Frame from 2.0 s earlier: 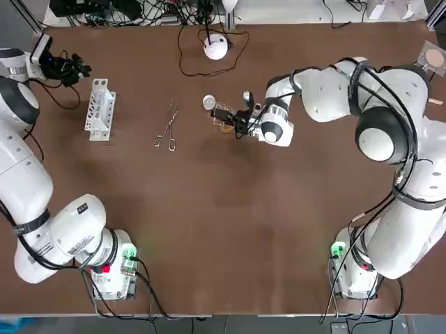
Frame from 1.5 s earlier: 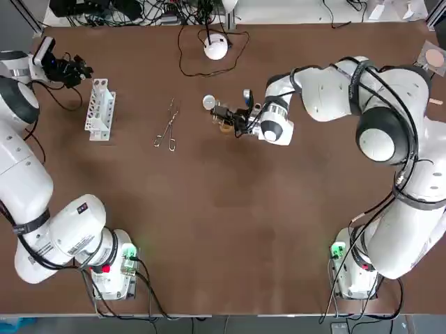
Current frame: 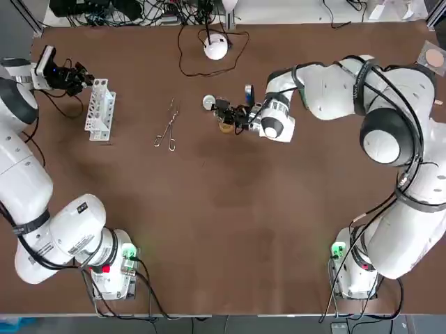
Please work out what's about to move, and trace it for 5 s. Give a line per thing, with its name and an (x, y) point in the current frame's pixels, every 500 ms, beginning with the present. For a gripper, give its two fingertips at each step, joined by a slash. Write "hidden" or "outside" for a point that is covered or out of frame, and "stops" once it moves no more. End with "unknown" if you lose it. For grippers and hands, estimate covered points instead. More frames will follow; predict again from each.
clear glass beaker: (218, 112) (218, 111) (218, 110) (219, 109) (219, 107) (220, 106) (220, 104) (221, 101) stops
glass test tube: (92, 83) (92, 85) (92, 86) (92, 87) (92, 88) (93, 90) (93, 92) stops
left gripper: (93, 78)/(91, 84) (94, 79)/(92, 86) (94, 81)/(92, 87) (93, 82)/(91, 88) (94, 83)/(92, 90) (96, 85)/(94, 92) (98, 88)/(95, 95) (98, 90)/(97, 96) stops
right gripper: (212, 105)/(215, 117) (212, 104)/(216, 116) (213, 102)/(217, 116) (213, 100)/(218, 115) (213, 99)/(219, 115) (213, 97)/(220, 115) (213, 95)/(220, 114) (215, 91)/(221, 111) stops

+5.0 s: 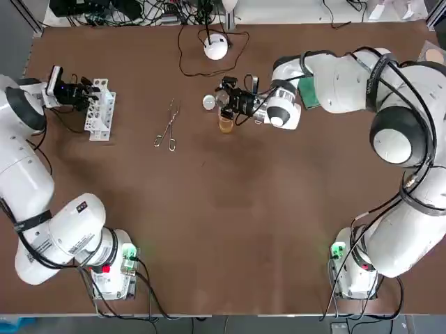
clear glass beaker: (222, 99) (222, 102) (226, 92) (234, 84) (252, 81) (273, 83) (304, 88) (336, 97) (344, 106) (343, 117) (341, 124)
left gripper: (100, 90)/(98, 99) (96, 81)/(91, 104) (83, 73)/(76, 97) (76, 57)/(67, 81) (86, 44)/(78, 67) (103, 36)/(96, 57) (110, 33)/(105, 50) (107, 40)/(110, 49) (111, 25)/(116, 31) outside outside
right gripper: (215, 89)/(222, 110) (215, 93)/(222, 113) (218, 88)/(223, 99) (226, 84)/(229, 90) (244, 84)/(247, 90) (266, 88)/(270, 95) (296, 95)/(302, 102) (327, 98)/(330, 108) (335, 105)/(337, 115) (335, 116)/(337, 126) (333, 123)/(337, 134)

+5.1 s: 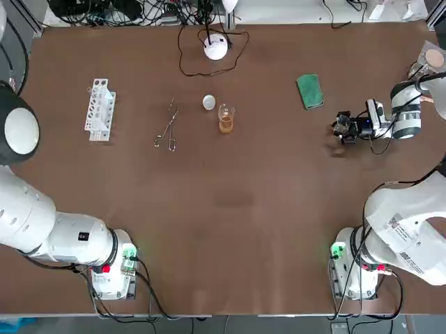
clear glass beaker: (341, 125) (340, 128) (339, 130) (340, 132) (340, 132) stops
right gripper: (332, 125)/(337, 135) (332, 127)/(337, 138) (332, 128)/(337, 140) (332, 129)/(337, 142) (332, 130)/(337, 143) (332, 130)/(337, 143) (331, 130)/(337, 144) (330, 130)/(334, 145) (331, 126)/(335, 146) (332, 123)/(337, 145) (334, 120)/(340, 142)

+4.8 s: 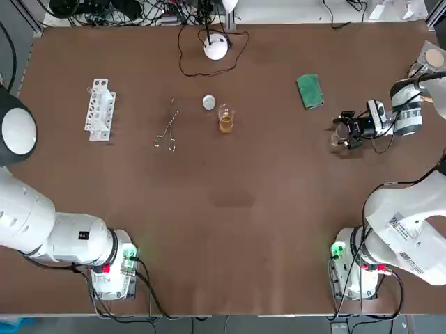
right gripper: (333, 121)/(339, 143) (334, 118)/(341, 141) (336, 117)/(342, 140) (337, 114)/(344, 136) (338, 99)/(345, 119) (339, 85)/(347, 102) (339, 72)/(344, 85) (341, 62)/(343, 71) (343, 57)/(350, 58) (342, 54)/(356, 54) (340, 40)/(360, 37)

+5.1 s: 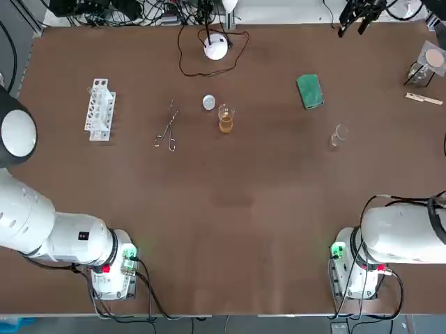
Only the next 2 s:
right gripper: (340, 36)/(360, 33) (364, 20)/(389, 13) (369, 16)/(395, 10) (375, 13)/(401, 8) (380, 10)/(406, 6)

